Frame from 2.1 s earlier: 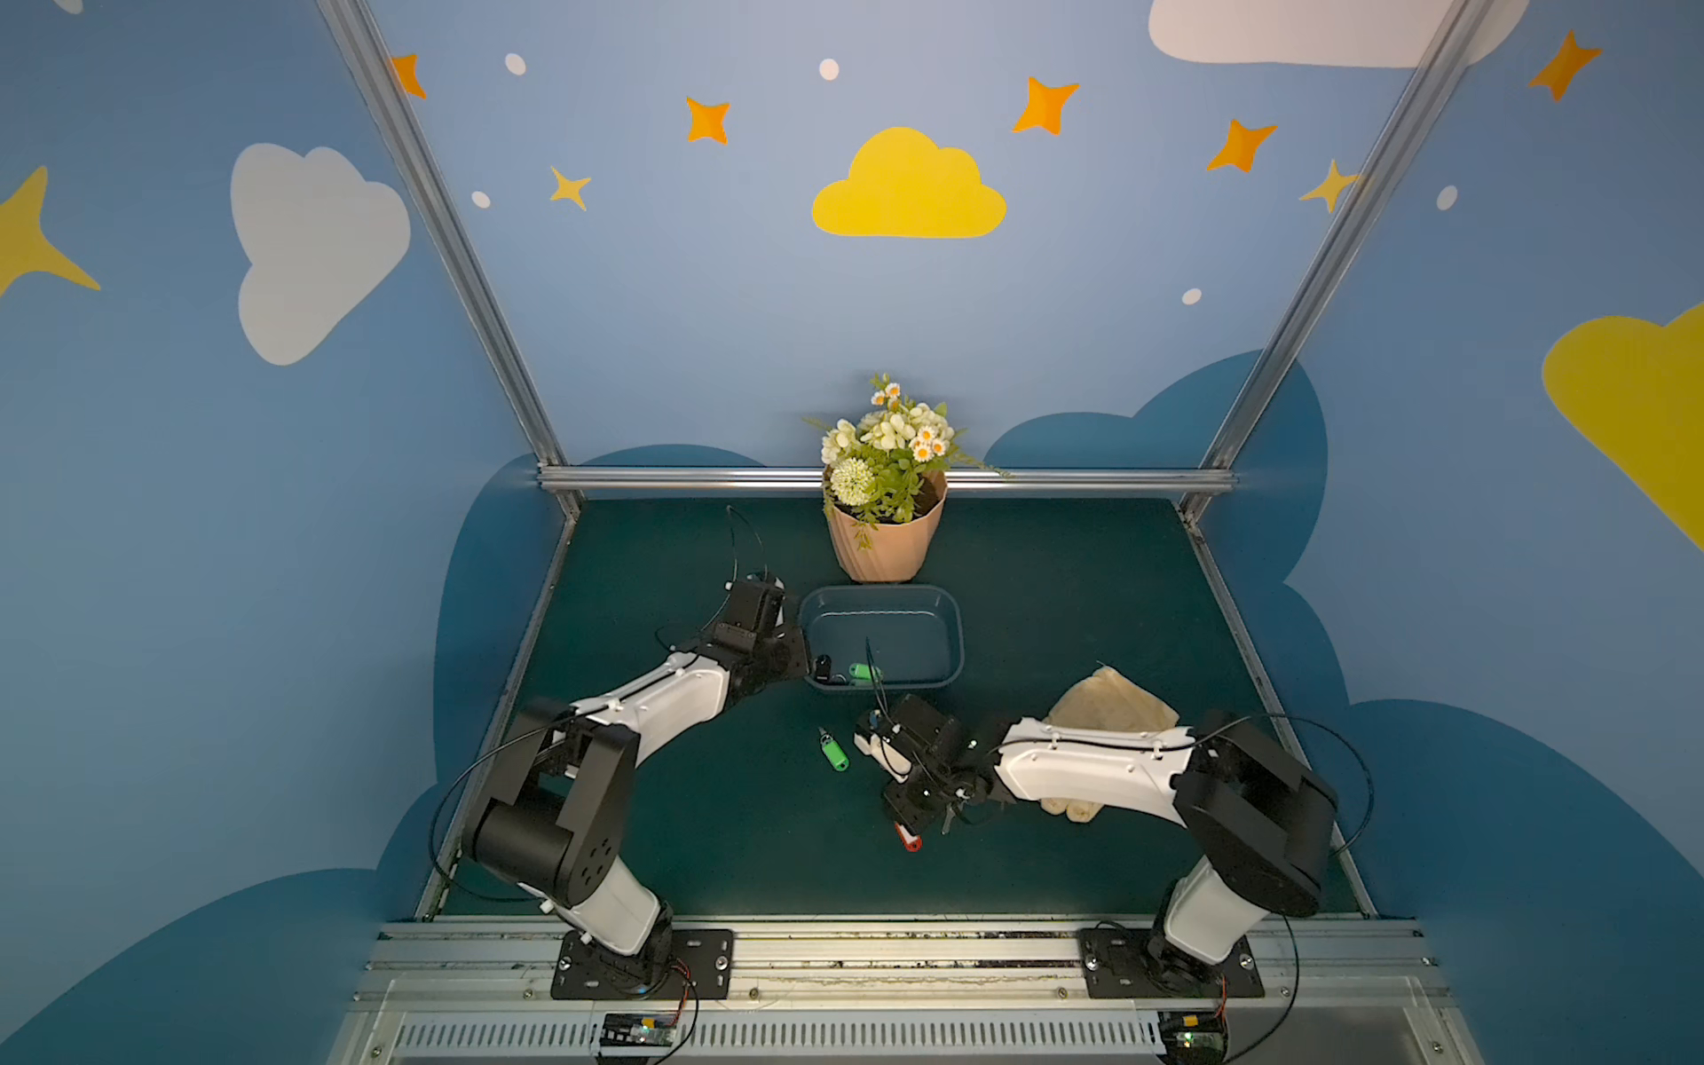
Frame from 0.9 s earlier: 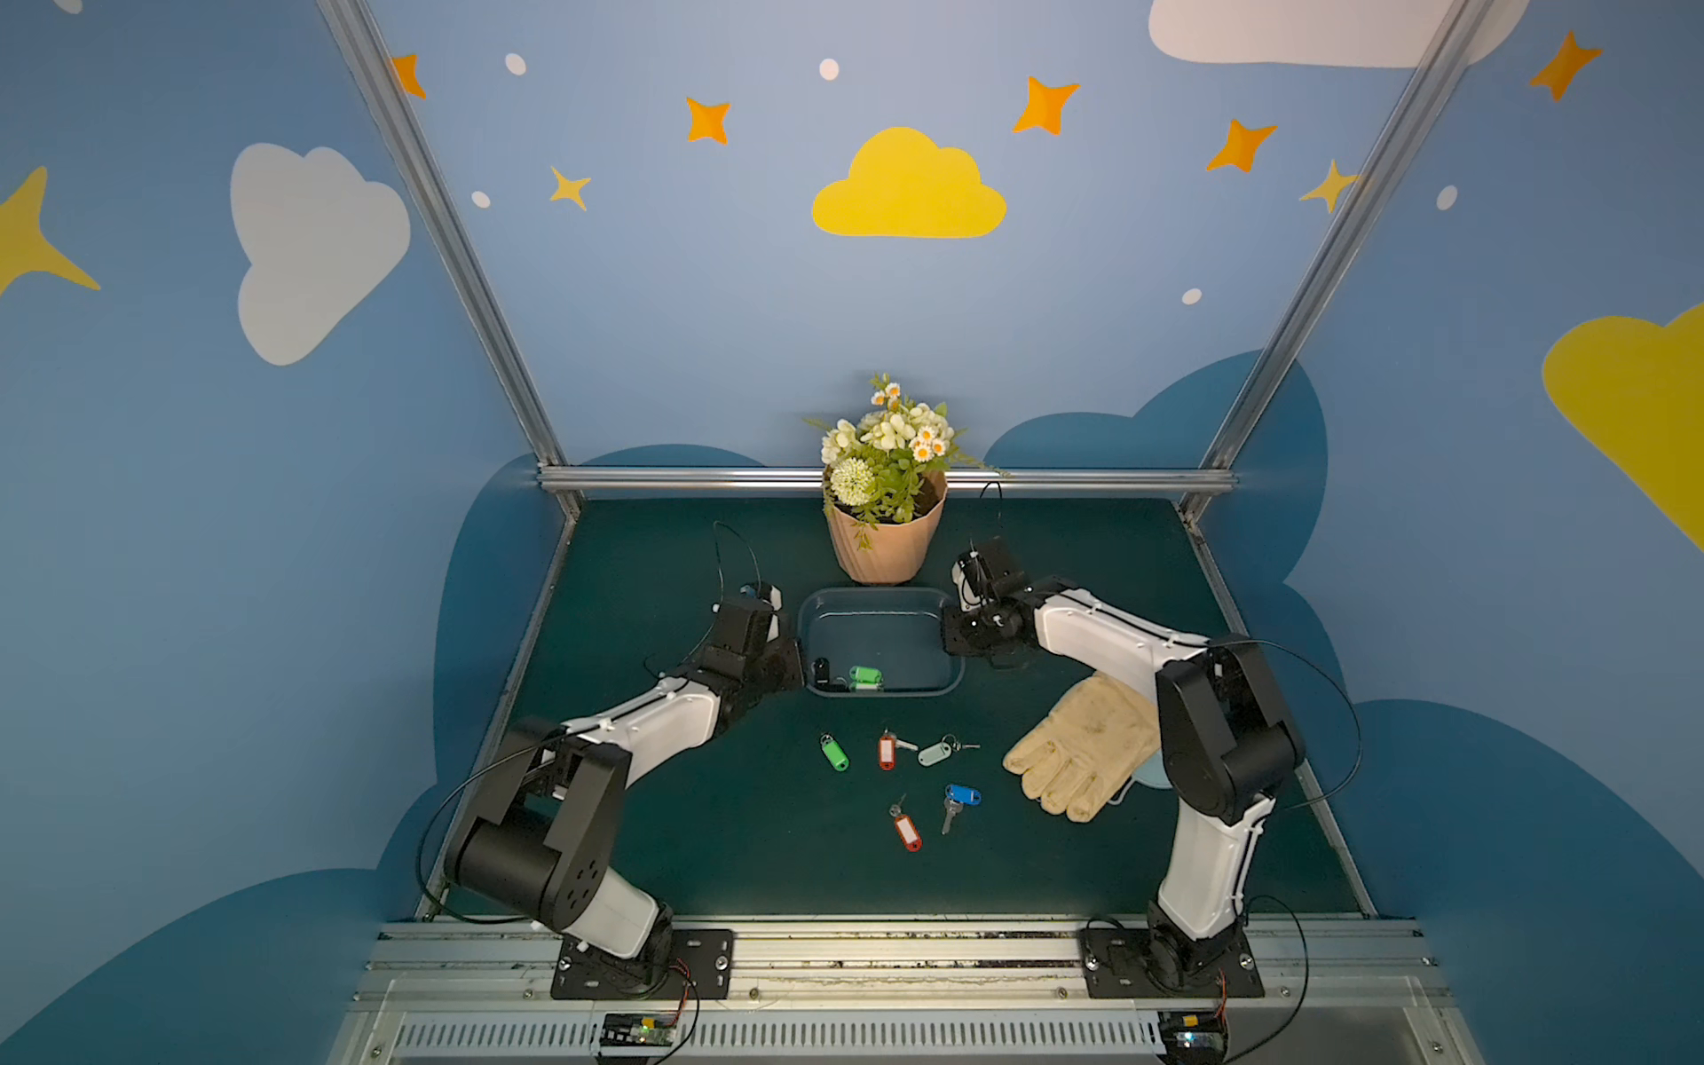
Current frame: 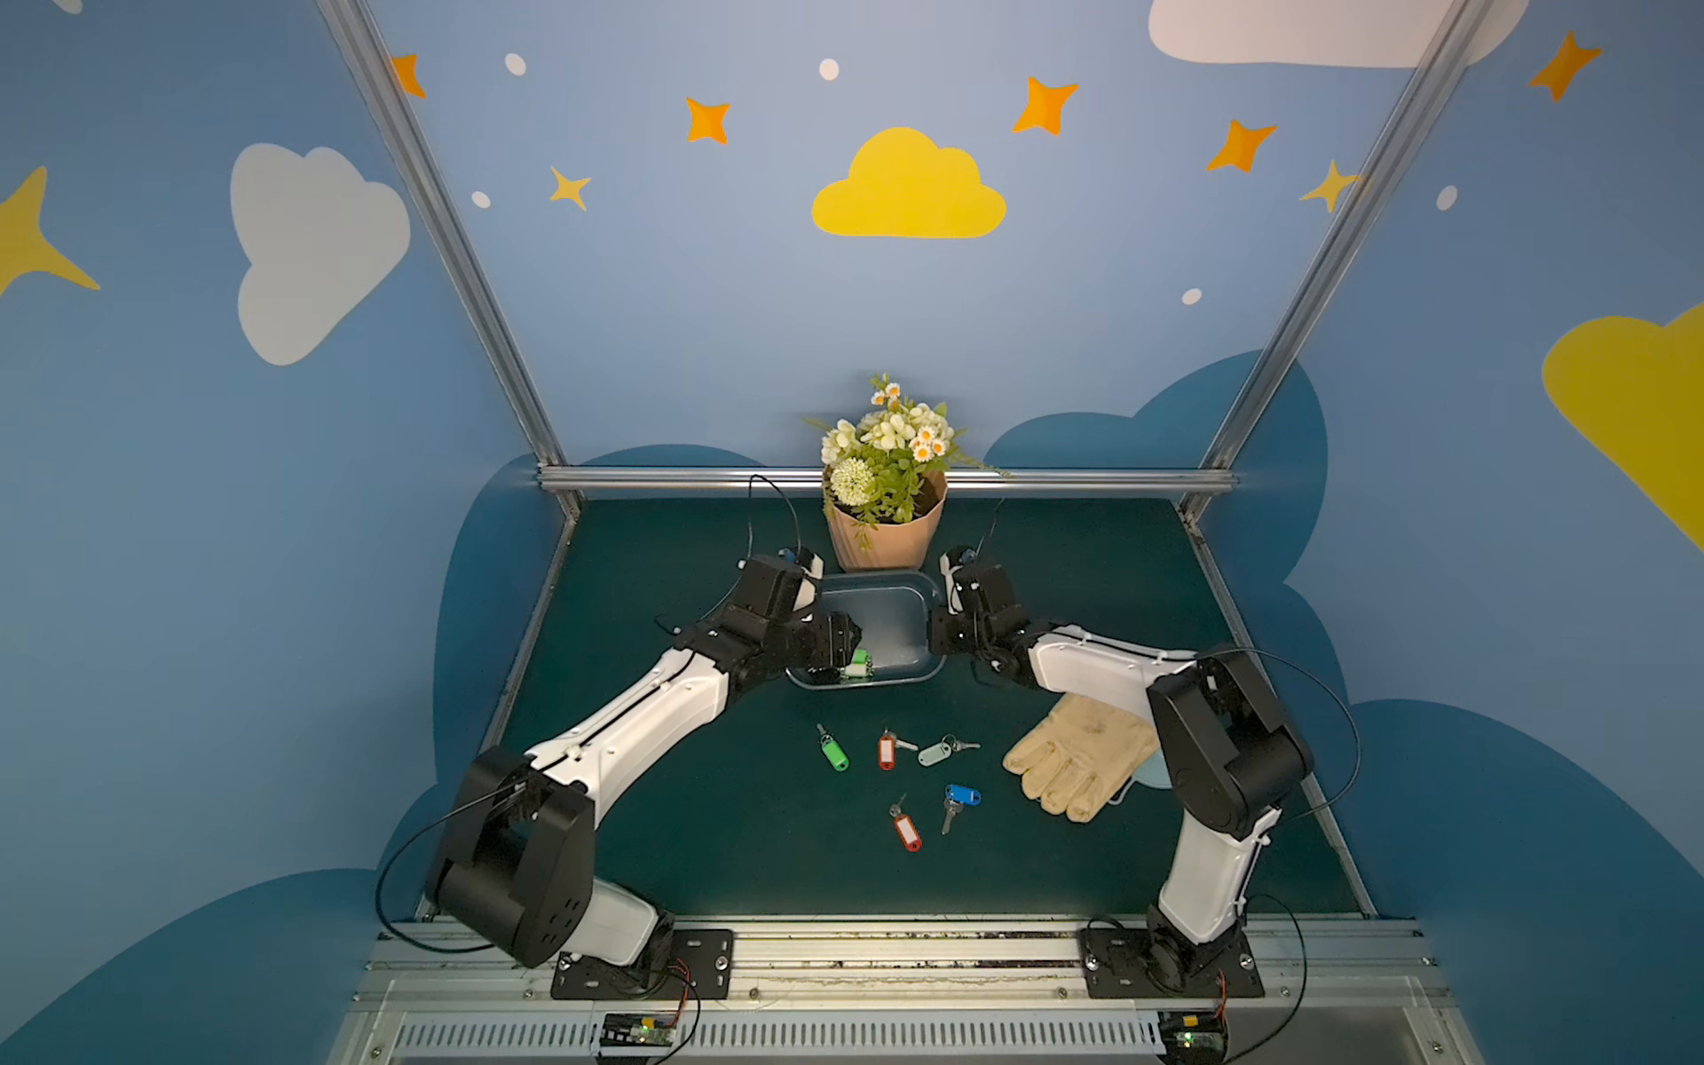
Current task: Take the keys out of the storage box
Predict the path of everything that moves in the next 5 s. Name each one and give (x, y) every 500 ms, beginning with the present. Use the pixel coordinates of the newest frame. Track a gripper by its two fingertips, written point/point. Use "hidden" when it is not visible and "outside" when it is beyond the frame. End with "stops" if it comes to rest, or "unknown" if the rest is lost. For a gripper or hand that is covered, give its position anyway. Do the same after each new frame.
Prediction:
key with green tag: (855, 658) hidden hidden hidden hidden hidden (844, 748) hidden (836, 840) stops
key with green and white tag: (852, 668) hidden hidden hidden (897, 663) stops
left gripper: (849, 628)/(849, 660) (844, 663)/(864, 663) (861, 668)/(885, 665) (875, 666)/(889, 663) (872, 658)/(884, 657) (852, 679)/(862, 678) (826, 782)/(835, 777) (831, 837)/(841, 835) (843, 831)/(856, 829) stops

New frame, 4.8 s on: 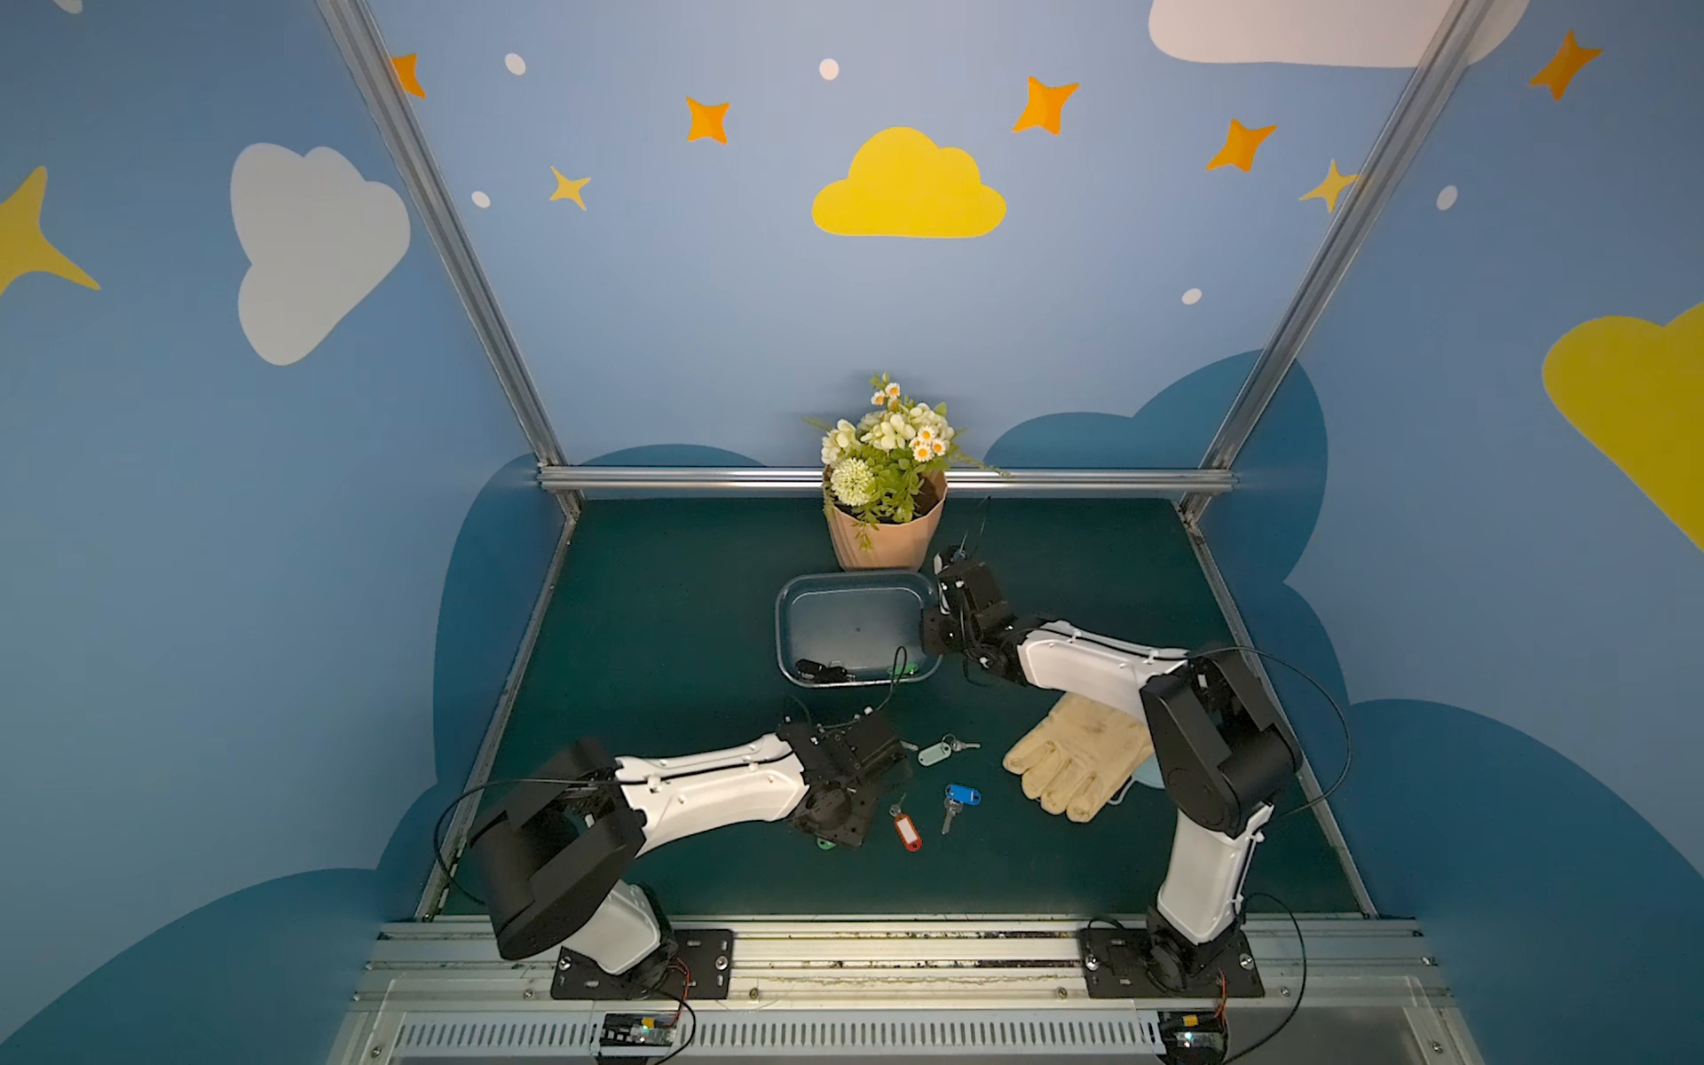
translucent blue storage box: (860, 628) (860, 628) (860, 628) (862, 630) (845, 635) (807, 636) (794, 634) stops
key with green and white tag: (900, 668) (900, 670) (900, 671) (902, 671) (887, 671) (847, 661) (834, 656) (835, 652) (834, 649) hidden hidden
key with black tag: (833, 671) (833, 672) (833, 673) (835, 675) (818, 678) (784, 677) (773, 676) (776, 676) (777, 676) hidden hidden
key with black tag: (812, 666) (812, 667) (812, 668) (815, 670) (798, 674) (761, 676) (749, 676) stops
left gripper: (849, 833)/(863, 831) (846, 821)/(860, 820) (842, 809)/(858, 809) (818, 728)/(825, 748) (770, 662)/(773, 687) (734, 658)/(742, 662) (721, 664)/(731, 660) (718, 668)/(728, 663) (716, 670)/(727, 664) (713, 684)/(724, 679) (712, 697)/(723, 691)
right gripper: (929, 631)/(940, 634) (929, 631)/(940, 634) (929, 631)/(940, 634) (931, 633)/(942, 635) (918, 639)/(928, 642) (883, 638)/(894, 640) (869, 632)/(880, 635) (868, 628)/(879, 631) (870, 625)/(882, 634) (819, 661)/(834, 681) (772, 689)/(789, 710)

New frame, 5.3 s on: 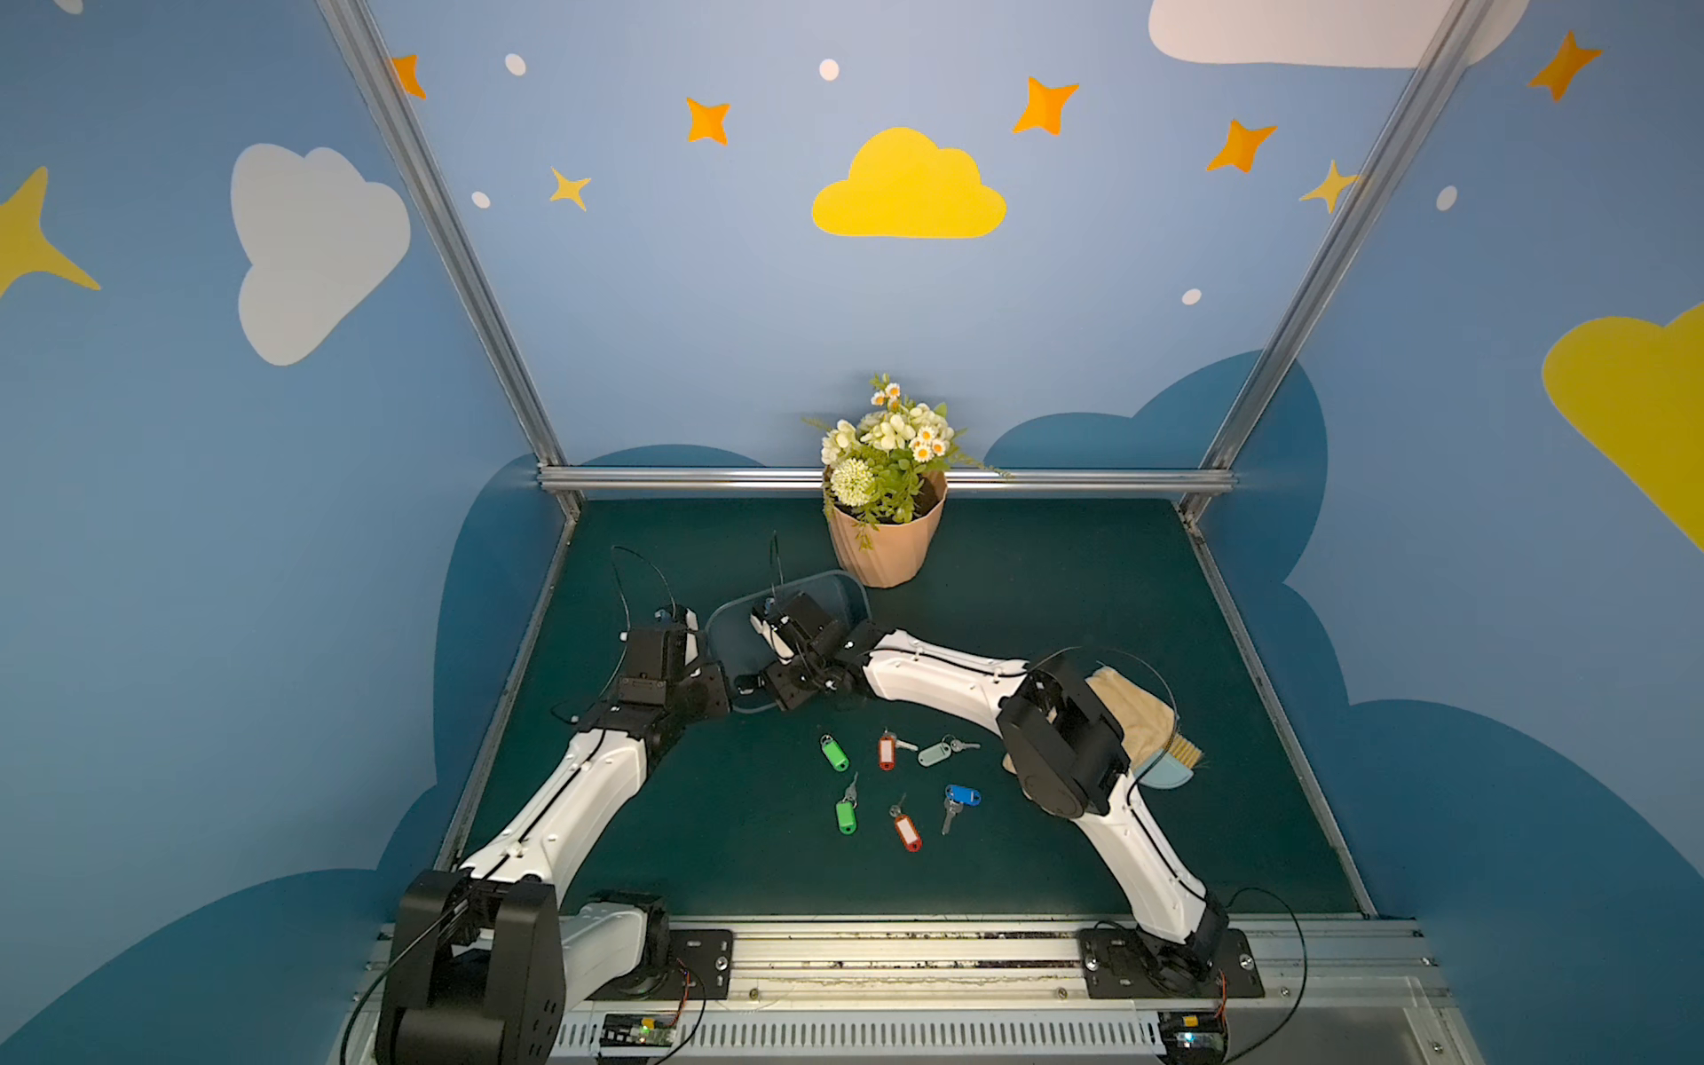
translucent blue storage box: (788, 642) (788, 642) (788, 642) (788, 642) (792, 639) (801, 633) (828, 626) (865, 615) stops
key with green and white tag: hidden hidden hidden hidden (833, 656) (839, 651) (863, 647) (903, 639) stops
key with black tag: (745, 684) (745, 683) (747, 682) (749, 683) (754, 682) (761, 676) (785, 666) (828, 650) stops
left gripper: (714, 695)/(724, 690) (714, 695)/(724, 690) (714, 695)/(724, 690) (715, 696)/(725, 691) (718, 696)/(729, 690) (722, 691)/(733, 686) (743, 679)/(754, 674) (783, 655)/(793, 652) (791, 644)/(801, 642) (796, 629)/(802, 639) (832, 622)/(840, 631)
right gripper: (767, 684)/(785, 706) (767, 686)/(780, 700) (779, 683)/(789, 693) (856, 694)/(865, 703) (945, 719)/(955, 724) (945, 711)/(959, 717) (937, 660)/(948, 684) (934, 631)/(948, 647) (942, 626)/(956, 639) stops

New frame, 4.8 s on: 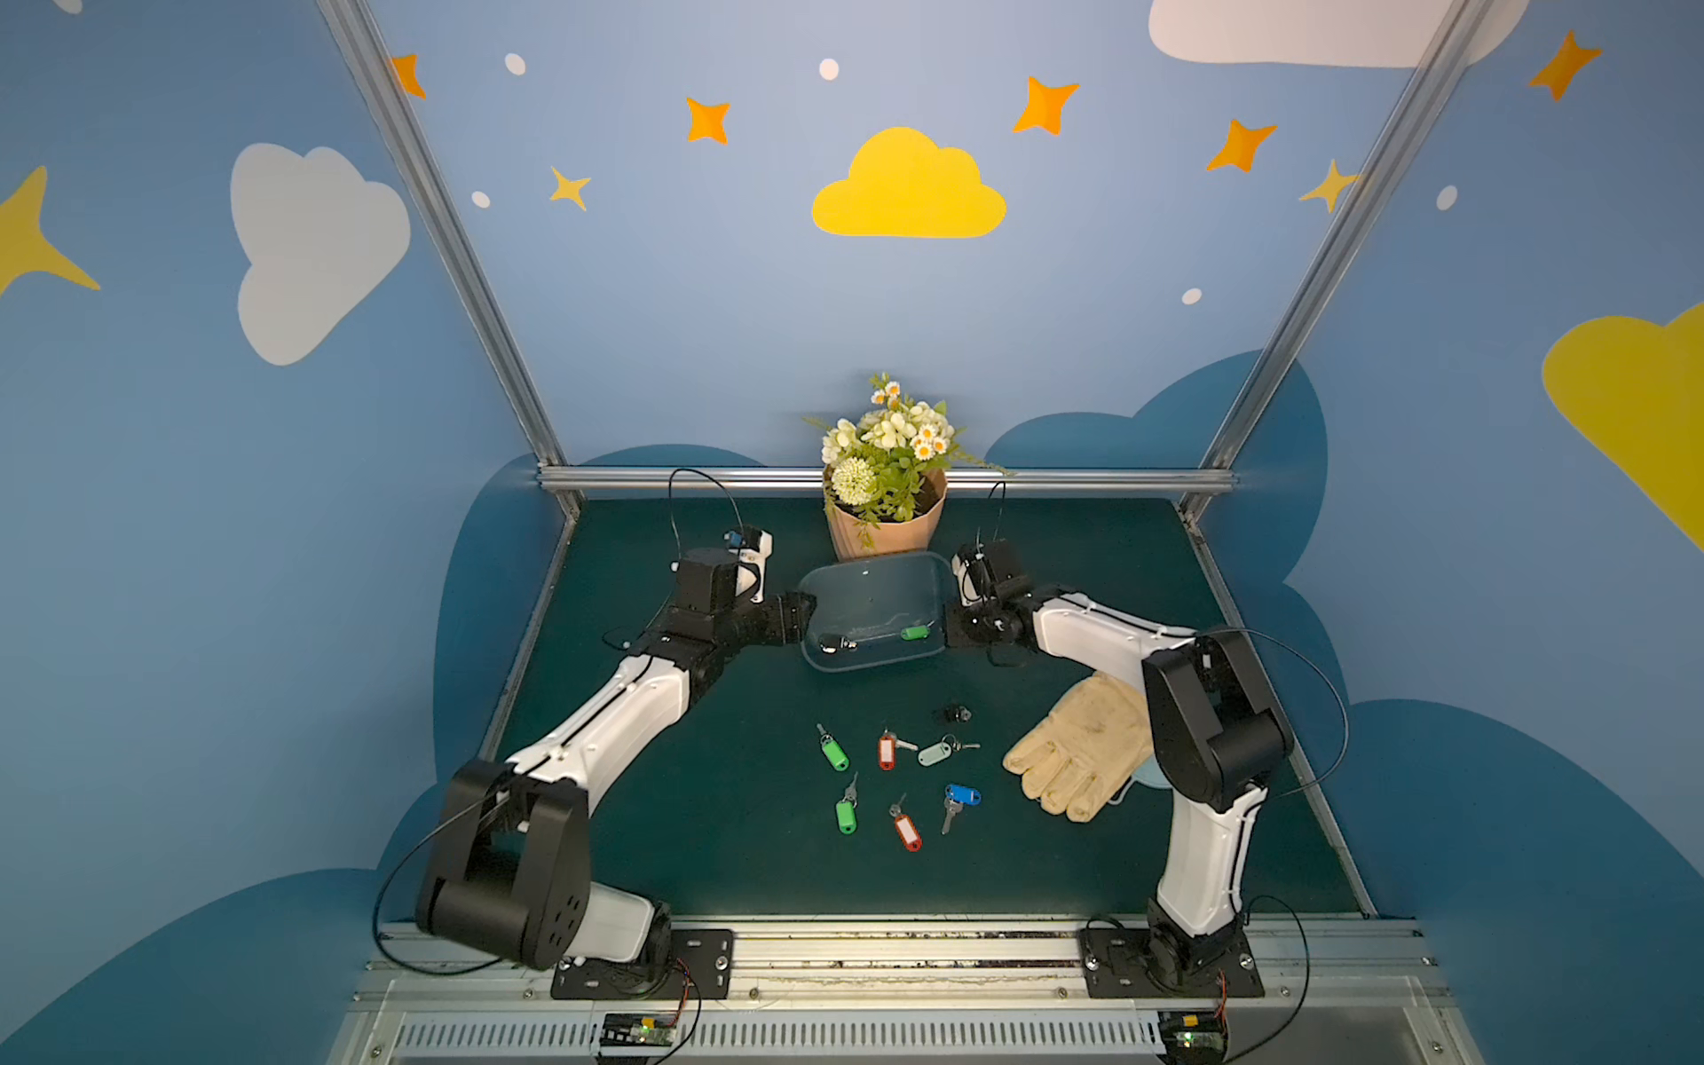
left gripper: (807, 602)/(804, 631) (871, 652)/(895, 631) (894, 656)/(916, 636) (913, 660)/(934, 642) (916, 663)/(937, 644) (911, 660)/(929, 644) (911, 658)/(931, 640) (918, 656)/(937, 639) (908, 655)/(927, 637) stops

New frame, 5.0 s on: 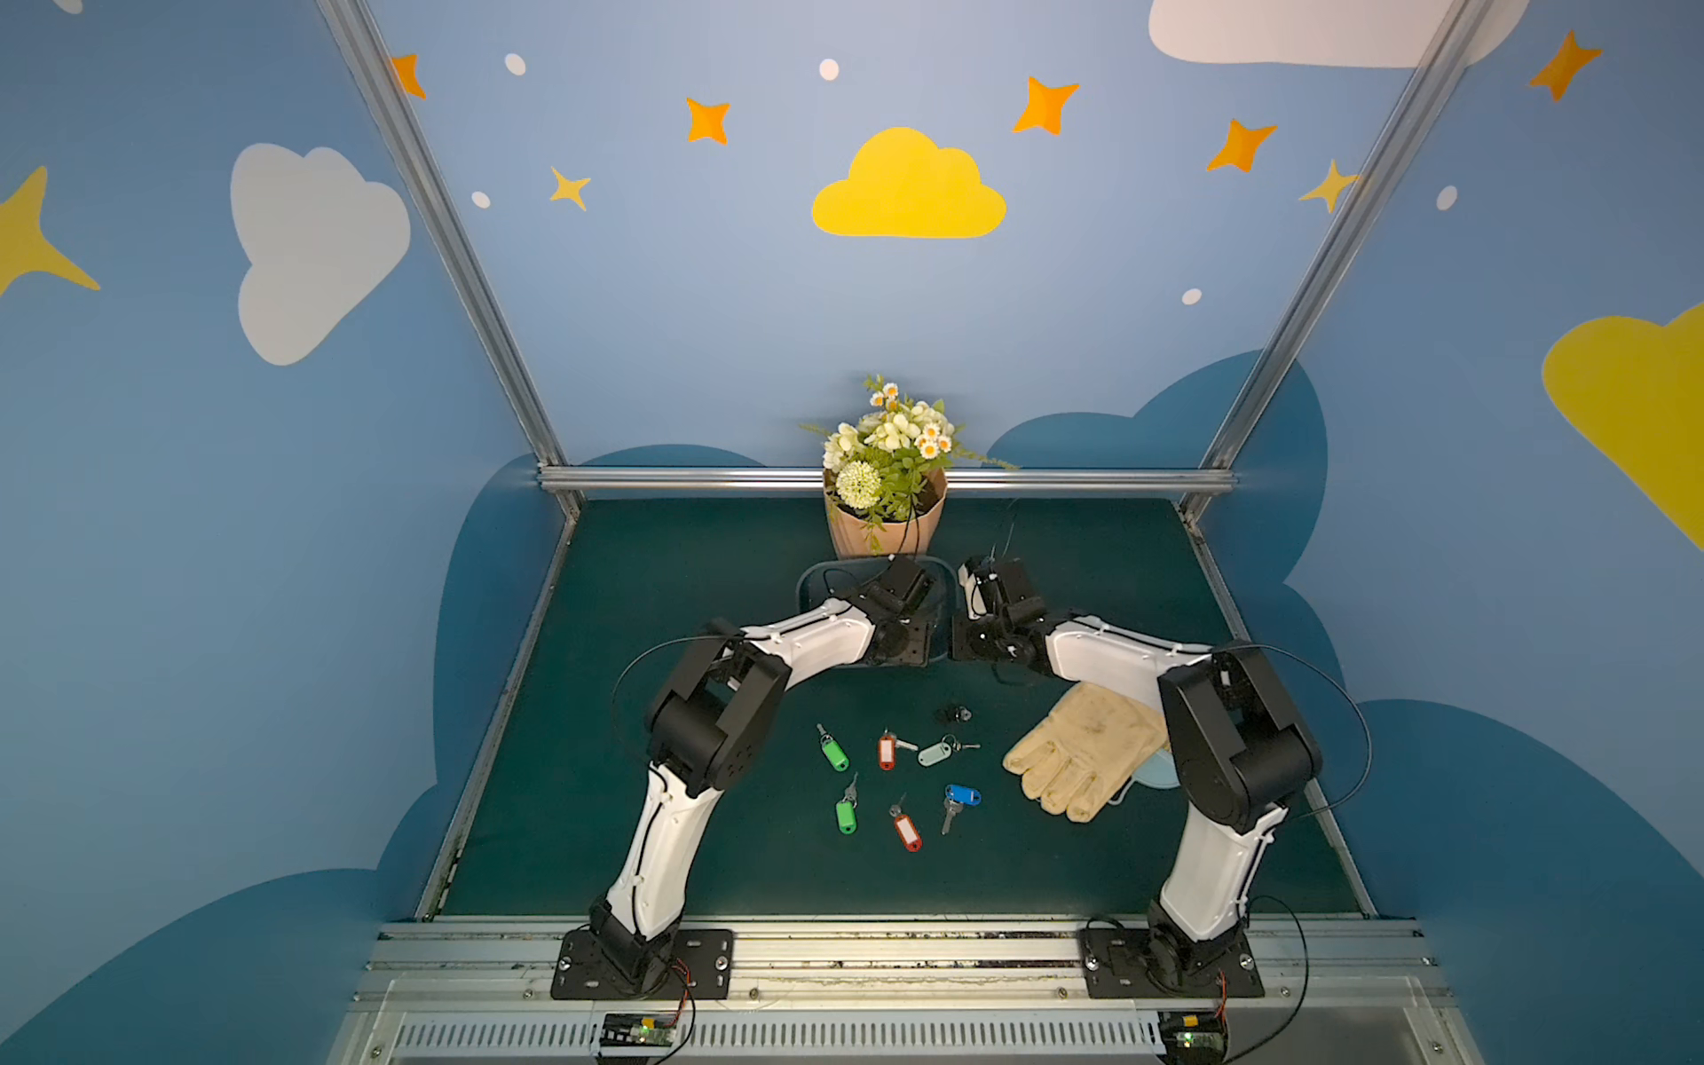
left gripper: (903, 655)/(924, 650) (903, 650)/(924, 645) (907, 650)/(928, 644) (915, 650)/(932, 644) (919, 649)/(931, 644) (915, 646)/(926, 643) (903, 642)/(914, 640) (892, 642)/(903, 640) (889, 693)/(901, 690) (880, 722)/(895, 720) (871, 712)/(894, 709)

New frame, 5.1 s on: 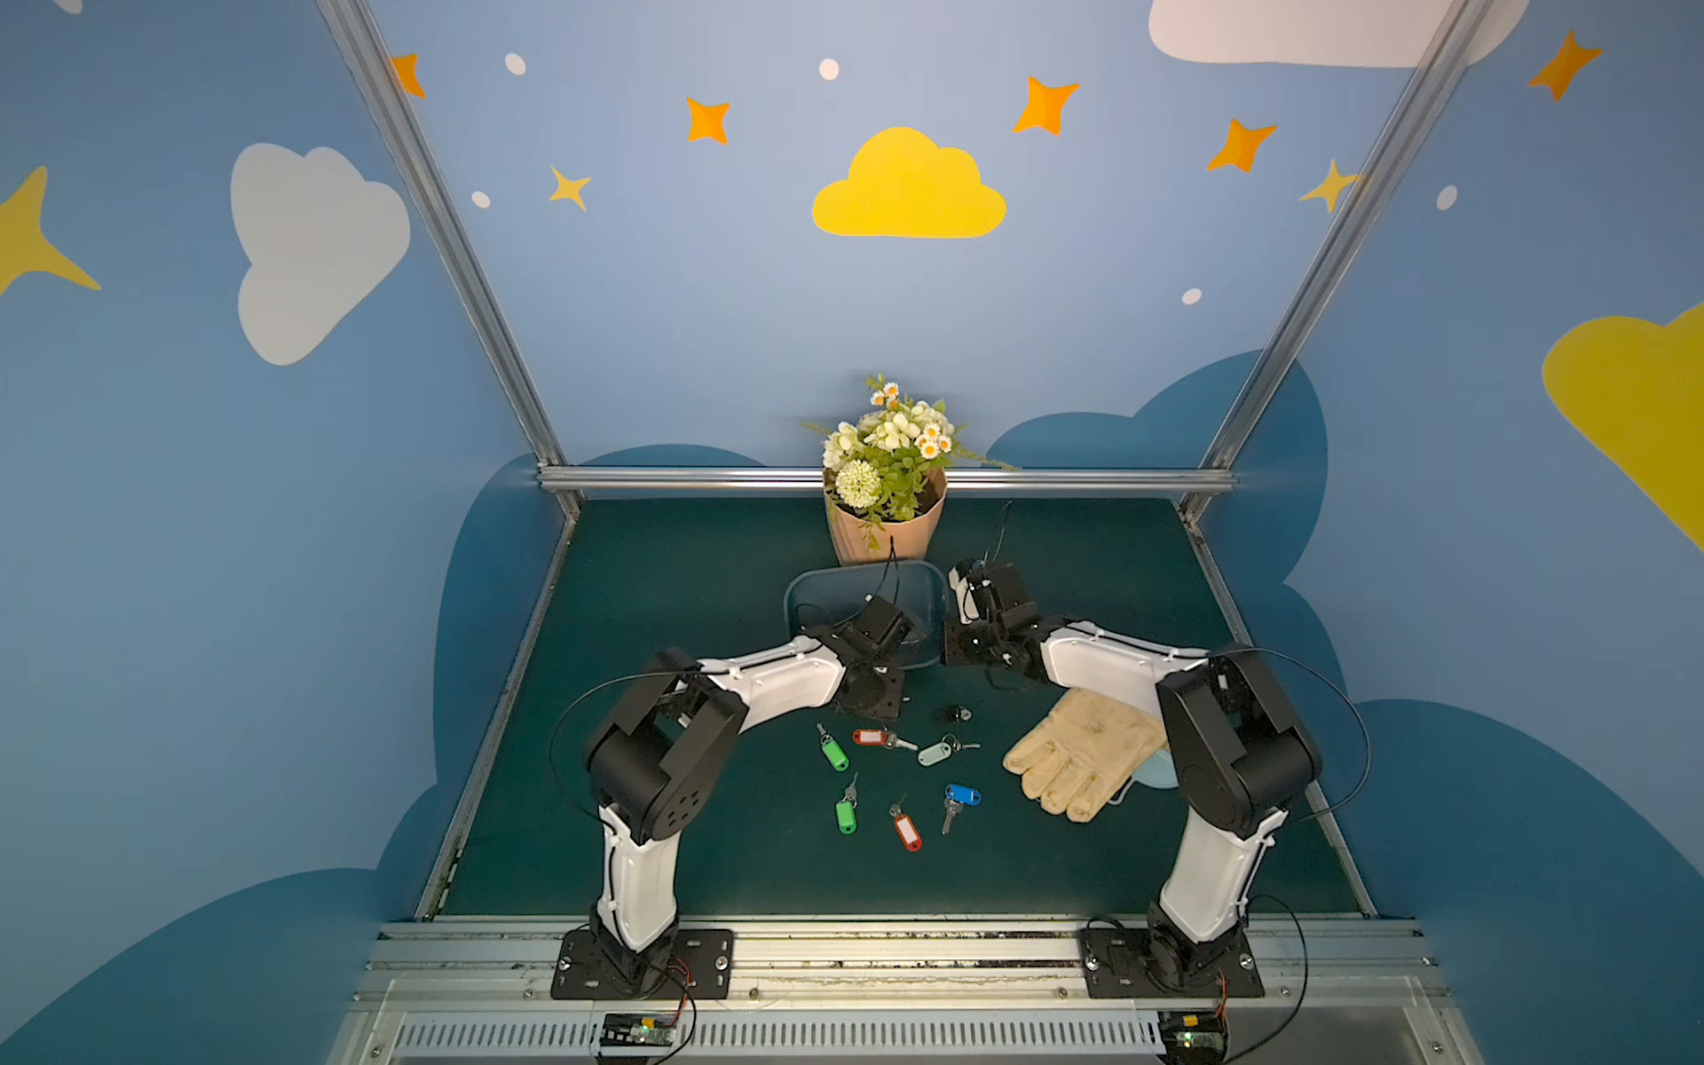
left gripper: (871, 711)/(895, 708) (852, 626)/(852, 658) (810, 643)/(822, 650) (791, 651)/(805, 648) (788, 652)/(799, 650) stops
right gripper: (942, 642)/(953, 647) (942, 642)/(953, 647) (941, 642)/(953, 647) (933, 647)/(943, 661) (921, 655)/(926, 684) (823, 663)/(833, 689) (810, 651)/(821, 673) stops

